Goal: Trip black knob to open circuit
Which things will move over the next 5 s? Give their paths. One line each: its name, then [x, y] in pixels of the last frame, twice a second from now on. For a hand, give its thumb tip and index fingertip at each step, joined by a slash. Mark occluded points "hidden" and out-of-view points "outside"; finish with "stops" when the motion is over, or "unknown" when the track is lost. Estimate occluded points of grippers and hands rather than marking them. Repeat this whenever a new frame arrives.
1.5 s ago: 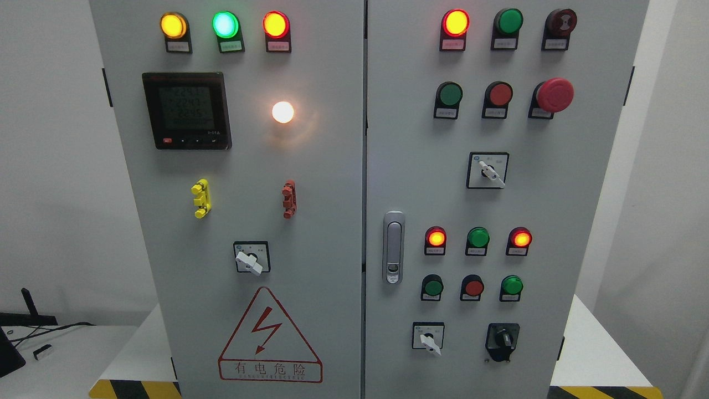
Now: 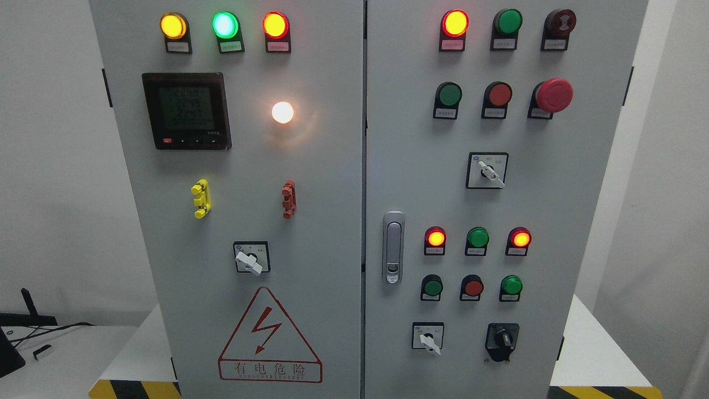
grey five-fingered robot hand: outside outside outside outside outside outside outside outside outside [560, 394]/[566, 390] [547, 374]/[554, 365]

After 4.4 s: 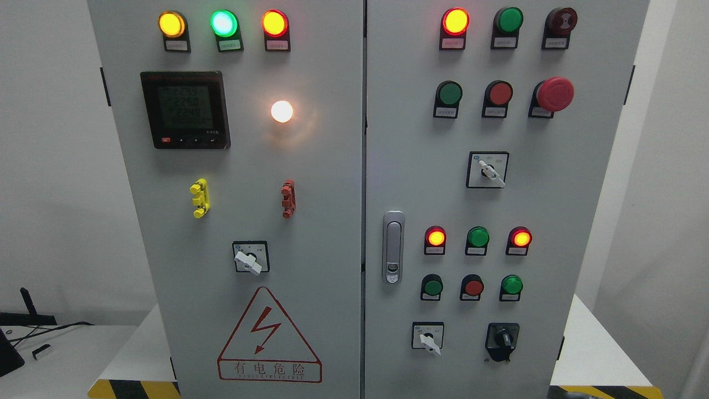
grey five-fingered robot hand: [562, 398]/[568, 395] [550, 376]/[556, 367] [537, 364]/[544, 356] [530, 361]/[536, 354] [522, 359]/[528, 352] [516, 358]/[523, 352] [513, 356]/[518, 351] [513, 355]/[518, 350] [512, 357]/[517, 351] [511, 358]/[516, 351] [506, 360]/[513, 351]

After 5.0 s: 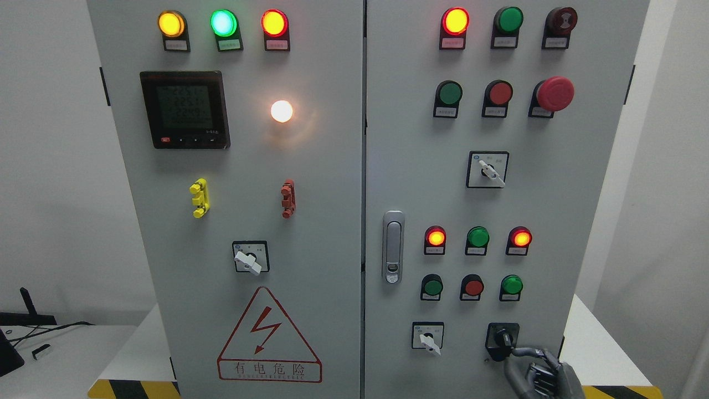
grey five-fingered robot hand: [506, 360]/[513, 351] [502, 360]/[510, 351] [497, 359]/[507, 350] [492, 359]/[505, 349] [485, 360]/[502, 349] [482, 359]/[500, 349] [481, 361]/[500, 353] [487, 361]/[501, 353] [492, 361]/[502, 352] [496, 363]/[504, 354] [508, 365]/[514, 357]

